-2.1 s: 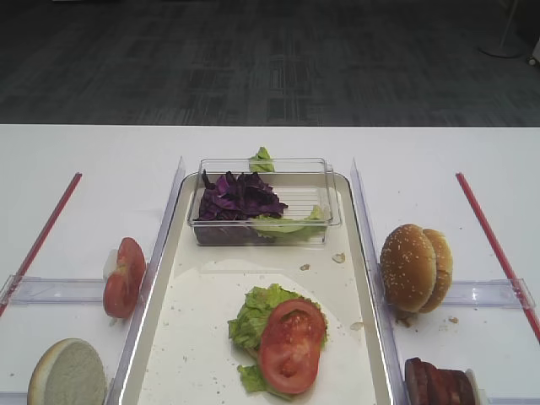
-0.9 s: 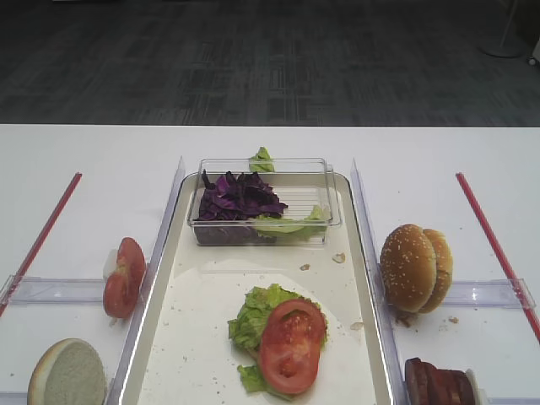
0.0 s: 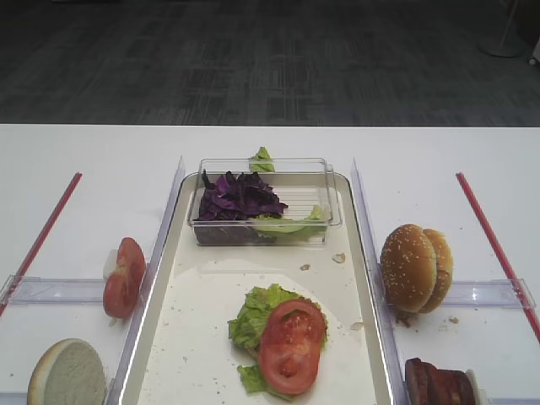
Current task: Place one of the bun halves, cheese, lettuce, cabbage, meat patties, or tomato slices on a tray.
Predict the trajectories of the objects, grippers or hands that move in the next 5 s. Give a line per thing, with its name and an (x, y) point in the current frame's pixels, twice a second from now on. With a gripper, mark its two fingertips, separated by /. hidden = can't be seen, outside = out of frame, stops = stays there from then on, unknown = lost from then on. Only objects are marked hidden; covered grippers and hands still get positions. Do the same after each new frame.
robot's right gripper: outside outside outside outside outside (457, 388)/(530, 389) (383, 368)/(454, 366) (355, 382)/(426, 380) (350, 383)/(422, 385) (349, 402)/(419, 400) (362, 403)/(420, 398)

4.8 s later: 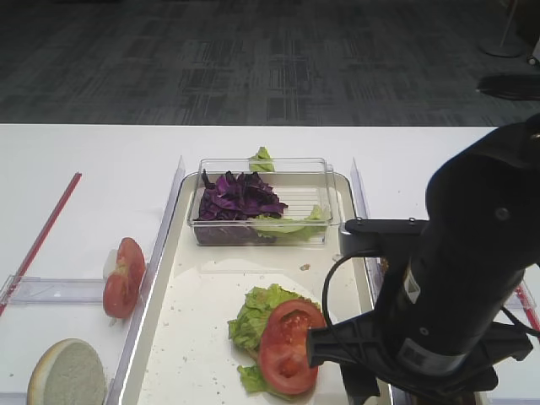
round meat slice: (416, 386) hidden hidden hidden hidden hidden (412, 380) (407, 357) (406, 340) (397, 335) (380, 328)
robot's right gripper: (357, 403)/(419, 400) (374, 403)/(423, 399) (386, 401)/(420, 397) (401, 397)/(423, 394) (409, 396)/(421, 394) (409, 396)/(421, 394) (400, 378)/(413, 377) (398, 347)/(411, 345) (399, 329)/(411, 327) (391, 324)/(403, 322) (378, 322)/(390, 320)

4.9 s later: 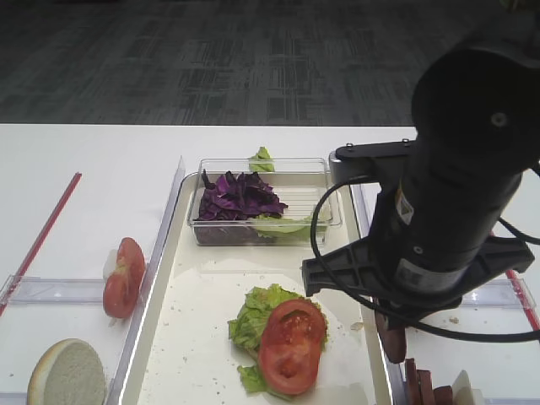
round meat slice: (391, 331) (345, 321) (316, 327) (292, 333) (276, 325) (277, 321) (272, 310) (270, 318) (268, 322) (269, 321) (274, 324)
robot's right gripper: (385, 322)/(397, 320) (340, 316)/(352, 315) (303, 308)/(314, 308) (285, 331)/(296, 332) (270, 315)/(280, 317) (279, 308)/(288, 311) (267, 312)/(275, 316) (271, 313)/(279, 316) (270, 315)/(278, 318) (269, 312)/(280, 317) (258, 309)/(292, 321)

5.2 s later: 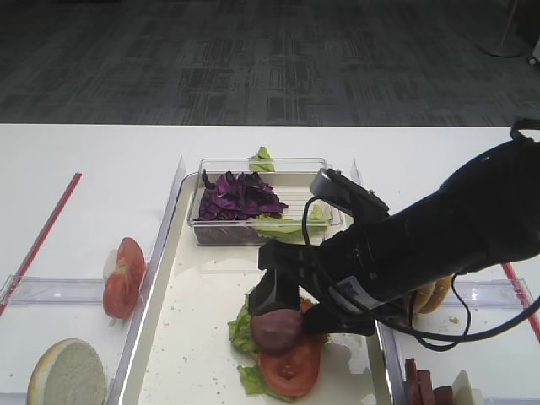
robot's right gripper: (254, 308)/(297, 323) (255, 310)/(299, 324) (256, 313)/(300, 327) (256, 308)/(300, 323) (251, 287)/(296, 301) (242, 248)/(288, 260) (237, 215)/(284, 227) (238, 193)/(286, 201) (330, 165)/(372, 176) (432, 157)/(474, 165) (495, 163)/outside

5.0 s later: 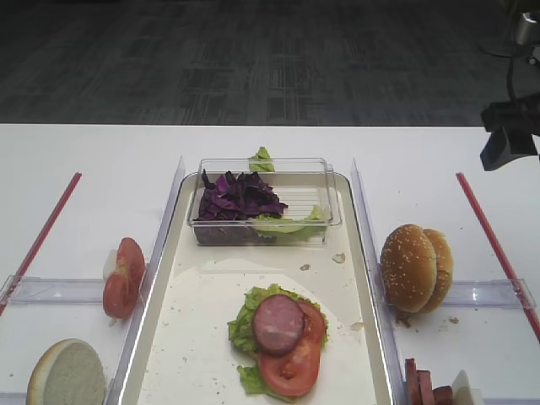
robot's right gripper: (490, 163)/(536, 164) (512, 160)/outside (527, 149)/outside outside outside outside outside outside stops

